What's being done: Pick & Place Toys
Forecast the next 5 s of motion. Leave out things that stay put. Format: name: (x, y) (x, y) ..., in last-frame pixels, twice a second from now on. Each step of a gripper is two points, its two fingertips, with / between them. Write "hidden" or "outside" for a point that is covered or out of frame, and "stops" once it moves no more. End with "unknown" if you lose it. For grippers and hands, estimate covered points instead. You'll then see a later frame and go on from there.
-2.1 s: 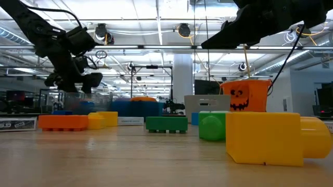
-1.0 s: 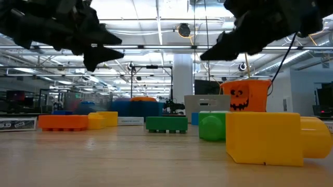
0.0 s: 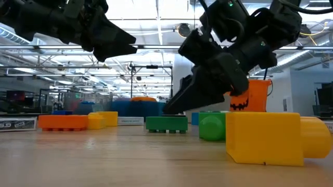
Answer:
dark green flat brick: (166, 124) (166, 124) (167, 124) (163, 119) (159, 102) (154, 86) (151, 72) (153, 73) (155, 73) (155, 74) (136, 61)
robot's left gripper: (137, 50)/(136, 40) (137, 50)/(135, 41) (137, 52)/(135, 42) (135, 55)/(134, 46) (134, 55)/(131, 45) (149, 53)/(146, 46) (160, 66)/(161, 64) (157, 72)/(158, 71) (157, 73)/(158, 71) (156, 74)/(156, 73) (139, 60)/(139, 59)
robot's right gripper: (168, 109)/(165, 110) (176, 120)/(172, 120) (176, 122)/(173, 121) (168, 114)/(167, 114) (162, 92)/(161, 93) (159, 70)/(159, 73) (159, 69)/(159, 72) (161, 66)/(161, 69) (164, 73)/(164, 74) (164, 73)/(165, 75) (179, 63)/(177, 67)

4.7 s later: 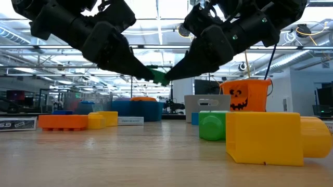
dark green flat brick: (155, 76) (123, 51) (95, 71) (87, 85) (81, 91) (78, 92) (75, 98) (75, 102) stops
robot's left gripper: (154, 76)/(154, 76) (122, 52)/(122, 52) (90, 69)/(94, 70) (84, 81)/(88, 82) (75, 87)/(78, 88) (71, 87)/(73, 88) (66, 94)/(67, 95) (67, 95)/(69, 97) (74, 85)/(75, 85) (119, 67)/(122, 63) (135, 82)/(134, 75)
robot's right gripper: (167, 75)/(167, 78) (188, 62)/(185, 67) (195, 74)/(193, 79) (195, 75)/(194, 80) (194, 76)/(193, 80) (195, 76)/(193, 81) (195, 78)/(194, 82) (196, 78)/(194, 82) (196, 78)/(194, 82) (198, 79)/(196, 84) (197, 72)/(195, 79)

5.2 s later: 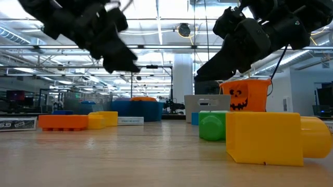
light blue block: (201, 119) (201, 119) (201, 119) (201, 119) (198, 119) (194, 120) (194, 120) (196, 120) (198, 120) (199, 120) (201, 120)
robot's left gripper: (141, 70)/(138, 59) (149, 48)/(142, 34) (163, 77)/(162, 67) (163, 77)/(162, 68) (163, 79)/(162, 70) (163, 80)/(161, 72) (161, 87)/(161, 81) (173, 107)/(177, 107) (182, 114)/(187, 114) (189, 120)/(194, 119) (197, 121)/(201, 120)
robot's right gripper: (197, 72)/(195, 79) (199, 77)/(196, 81) (201, 94)/(205, 92) (203, 101)/(208, 101) (201, 111)/(205, 111) (192, 94)/(192, 97) (195, 89)/(193, 89) (212, 107)/(209, 105) stops

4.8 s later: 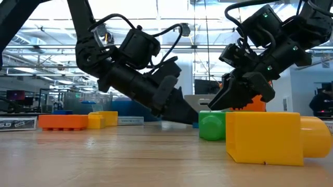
light blue block: (201, 120) (201, 120) (198, 119) (180, 92) (140, 69) (104, 73) (96, 85) (94, 90) (92, 96) (92, 101) (92, 102)
robot's left gripper: (196, 122)/(201, 120) (197, 121)/(200, 120) (198, 119)/(198, 119) (180, 94)/(180, 94) (136, 66)/(136, 66) (100, 76)/(100, 76) (98, 86)/(99, 86) (94, 90)/(94, 90) (95, 102)/(95, 102) (95, 103)/(97, 104) (102, 81)/(104, 82)

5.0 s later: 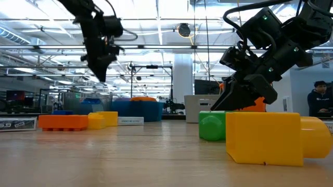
green single-stud block: (214, 126) (214, 126) (214, 126) (214, 126) (212, 126) (203, 126) (193, 127) (177, 128) (169, 129) stops
robot's left gripper: (102, 81)/(104, 82) (126, 67)/(128, 66) (146, 66)/(147, 64) (141, 41)/(139, 37) (143, 37)/(142, 32) (143, 37)/(141, 33) (142, 40)/(140, 36) (144, 54)/(143, 51) (159, 87)/(155, 85) (155, 111)/(150, 109) (151, 117)/(147, 115)
robot's right gripper: (214, 112)/(212, 110) (214, 112)/(212, 110) (211, 109)/(210, 108) (228, 91)/(220, 97) (242, 69)/(227, 76) (233, 91)/(215, 101) (239, 123)/(218, 128) (231, 117)/(212, 122) (224, 115)/(207, 120) (226, 122)/(210, 125) (226, 122)/(210, 125)

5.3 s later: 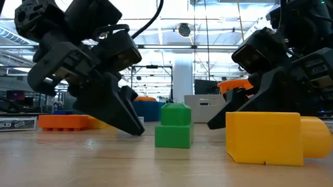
robot's left gripper: (142, 134)/(137, 134) (145, 135)/(142, 134) (147, 132)/(144, 130) (149, 127)/(145, 125) (153, 123)/(150, 121) (156, 120)/(153, 117) (163, 111)/(160, 108) (171, 68)/(167, 63) (171, 20)/(166, 18) (179, 17)/(171, 15) (194, 25)/(177, 20)
robot's right gripper: (226, 121)/(210, 125) (226, 121)/(209, 125) (228, 113)/(203, 120) (253, 127)/(214, 134) (256, 123)/(221, 131) (216, 113)/(196, 118) (186, 110)/(174, 112) (191, 116)/(179, 116) (219, 117)/(208, 117) (234, 105)/(225, 106) (236, 101)/(226, 103)

